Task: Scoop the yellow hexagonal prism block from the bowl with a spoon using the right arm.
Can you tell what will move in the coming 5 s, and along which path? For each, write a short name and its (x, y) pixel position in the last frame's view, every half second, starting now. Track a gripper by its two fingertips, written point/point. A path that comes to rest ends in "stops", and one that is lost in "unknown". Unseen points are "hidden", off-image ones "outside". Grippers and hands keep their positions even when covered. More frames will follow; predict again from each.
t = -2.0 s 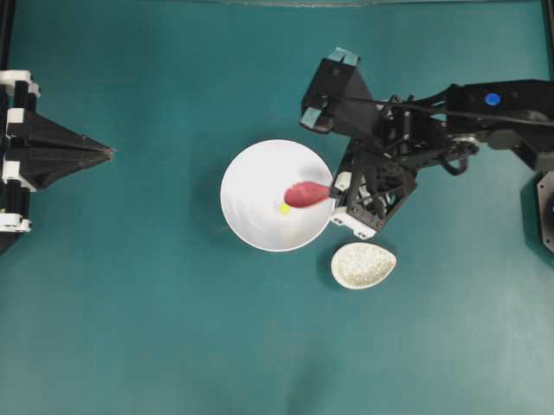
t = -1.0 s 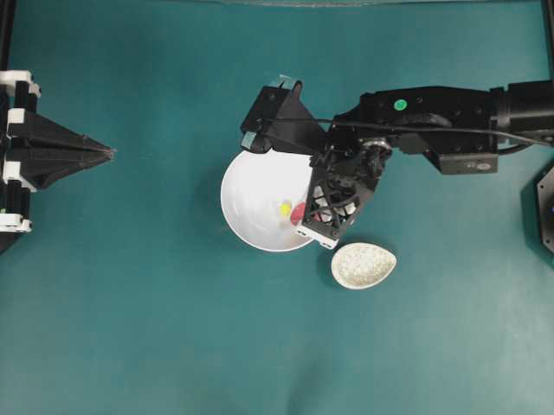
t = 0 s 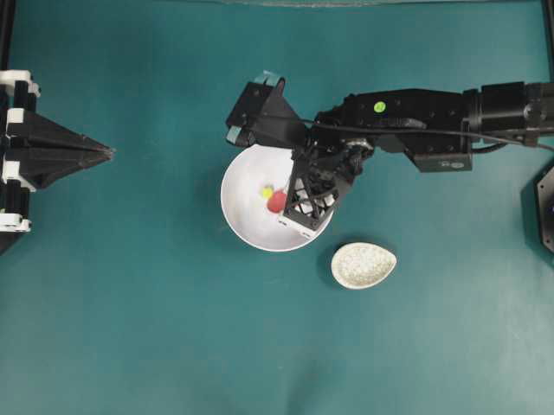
red spoon: (301, 193) (289, 190) (300, 197) (295, 197) (293, 198) (294, 197) (294, 196) (294, 195) (294, 190) (298, 189) (309, 192)
yellow hexagonal block: (267, 192) (251, 184) (264, 189) (279, 189) hidden hidden hidden hidden hidden hidden (282, 189)
robot's right gripper: (298, 206)/(311, 180) (289, 200)/(302, 176) (288, 191)/(295, 177) (287, 187)/(294, 173) (291, 186)/(293, 166) (330, 211)/(328, 156) (348, 206)/(344, 153) (340, 202)/(336, 151) (341, 194)/(338, 158) (342, 190)/(340, 157) (351, 194)/(350, 158)

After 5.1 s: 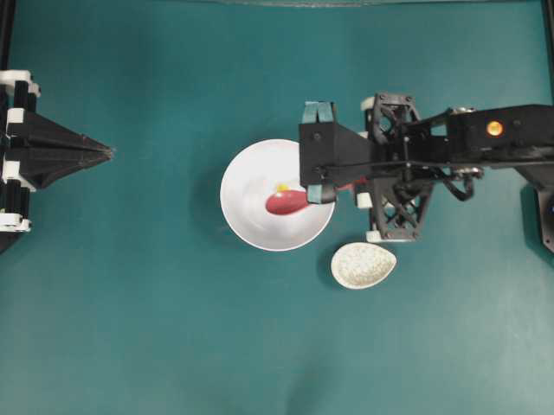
red spoon: (312, 193) (344, 241) (372, 256) (395, 261) (393, 263) (387, 261) stops
robot's right gripper: (357, 199)/(356, 163) (386, 242)/(385, 204) (431, 262)/(433, 228) (432, 263)/(433, 235) (431, 270)/(435, 227) (422, 269)/(425, 220) (396, 248)/(392, 197) (419, 261)/(406, 215) (432, 257)/(421, 212) (420, 269)/(409, 225) (414, 278)/(404, 235)

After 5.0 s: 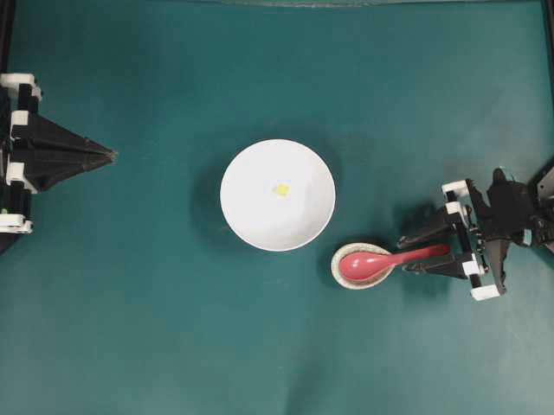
red spoon: (388, 261) (388, 261) (387, 260) (381, 246) (365, 211) (349, 179) (338, 180) (330, 182) (322, 185) (313, 188) (300, 191)
yellow hexagonal block: (282, 189) (282, 189) (282, 189) (282, 189) (282, 189) (282, 189) (282, 189) (281, 190) (277, 191) (268, 194) (255, 194)
robot's left gripper: (112, 153)/(112, 162) (112, 153)/(112, 162) (112, 153)/(112, 162) (113, 154)/(112, 163) (113, 153)/(113, 162) (123, 154)/(123, 163) stops
robot's right gripper: (414, 278)/(404, 235) (412, 280)/(402, 237) (411, 273)/(404, 244) (411, 267)/(404, 236) (386, 226)/(384, 194) (363, 191)/(368, 160) (344, 191)/(350, 161) (341, 196)/(347, 167) (331, 197)/(337, 168) (320, 202)/(326, 174) (309, 203)/(315, 175)

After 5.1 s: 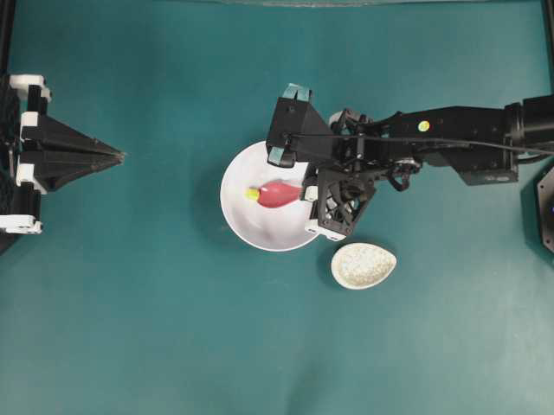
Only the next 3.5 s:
red spoon: (298, 192) (290, 191) (283, 191) (281, 189) (280, 182) (290, 168) (307, 160) (311, 157)
yellow hexagonal block: (253, 194) (250, 192) (248, 190) (248, 188) (247, 180) (259, 166) (278, 158) (281, 155)
robot's right gripper: (307, 205)/(314, 177) (293, 204)/(300, 176) (286, 203)/(293, 175) (290, 199)/(297, 170) (293, 193)/(299, 164) (307, 182)/(312, 151) (337, 176)/(341, 143) (338, 174)/(342, 140)

